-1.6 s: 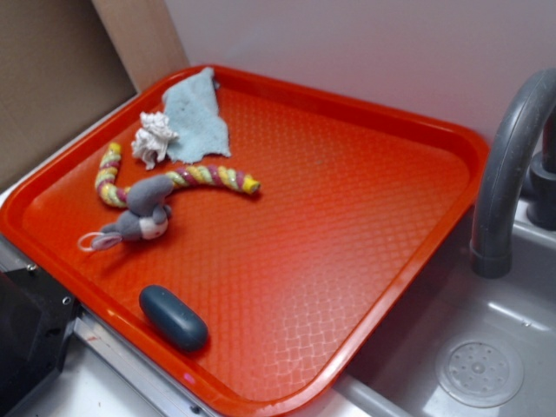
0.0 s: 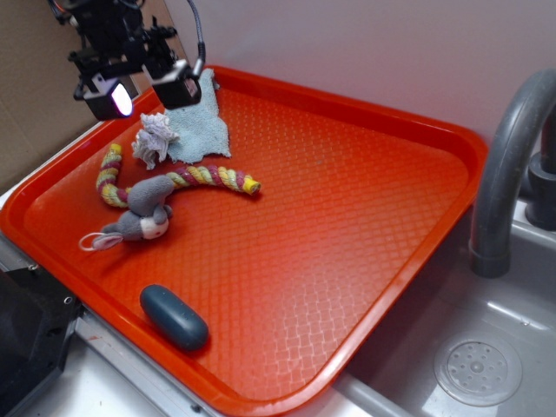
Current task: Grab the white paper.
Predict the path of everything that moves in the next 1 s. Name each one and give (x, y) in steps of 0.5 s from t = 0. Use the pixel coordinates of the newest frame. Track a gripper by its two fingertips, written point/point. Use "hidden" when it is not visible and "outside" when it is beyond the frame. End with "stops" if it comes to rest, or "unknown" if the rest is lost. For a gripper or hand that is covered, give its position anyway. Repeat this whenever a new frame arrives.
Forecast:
black robot gripper: (123, 115)/(165, 106) (128, 140)/(169, 135) (130, 152)/(163, 151)

